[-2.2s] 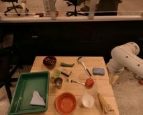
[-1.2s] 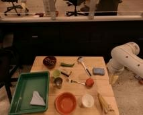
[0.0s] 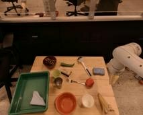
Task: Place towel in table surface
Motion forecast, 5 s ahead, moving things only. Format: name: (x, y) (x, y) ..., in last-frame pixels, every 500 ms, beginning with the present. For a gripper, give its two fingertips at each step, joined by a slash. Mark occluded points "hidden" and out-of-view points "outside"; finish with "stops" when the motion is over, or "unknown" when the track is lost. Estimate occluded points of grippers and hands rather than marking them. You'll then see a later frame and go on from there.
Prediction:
robot's right gripper: (111, 84)/(106, 67) (102, 84)/(97, 67) (95, 83)/(89, 65) (85, 80)/(79, 63) (79, 80)/(74, 64) (78, 81)/(73, 64) (66, 81)/(63, 64) (55, 84)/(53, 66) (48, 88)/(45, 71) (46, 89)/(43, 73) (46, 89)/(42, 73)

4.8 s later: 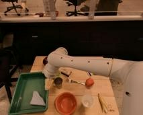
light grey-blue towel: (37, 99) (37, 99) (37, 99) (37, 99) (37, 99) (37, 100) (37, 101) (38, 100) (39, 97) (44, 92) (50, 89)
robot's right gripper: (46, 89)/(42, 73) (43, 93)/(40, 77) (38, 99)/(37, 83) (34, 103)/(35, 86) (34, 106)/(36, 89) (33, 107)/(36, 92) (33, 103)/(34, 97) (34, 99)/(35, 98) (35, 95)/(35, 94) (39, 90)/(39, 89) (47, 86)/(47, 85)

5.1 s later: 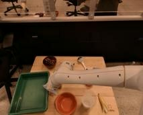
light grey-blue towel: (51, 89) (51, 88) (58, 85) (67, 84) (76, 83) (83, 81) (83, 81) (88, 80) (95, 77) (97, 78) (98, 82)
robot's right gripper: (47, 87)/(47, 85) (47, 86)/(47, 85) (54, 83)/(54, 82) (65, 81)/(65, 80) (73, 80)/(74, 79) (81, 79)/(81, 78) (81, 79)/(81, 78) (83, 77)/(84, 76) (94, 75)/(94, 74) (96, 77)/(96, 76) (97, 78)/(97, 78)

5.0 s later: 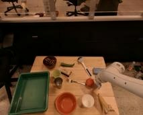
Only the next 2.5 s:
light grey-blue towel: (98, 82) (101, 83) (102, 83) (102, 84) (102, 87) (102, 89)
robot's right gripper: (97, 78)/(97, 78) (99, 79)/(100, 78) (102, 79)/(102, 78) (99, 81)/(104, 76) (96, 83)/(108, 74) (96, 83)/(108, 74)

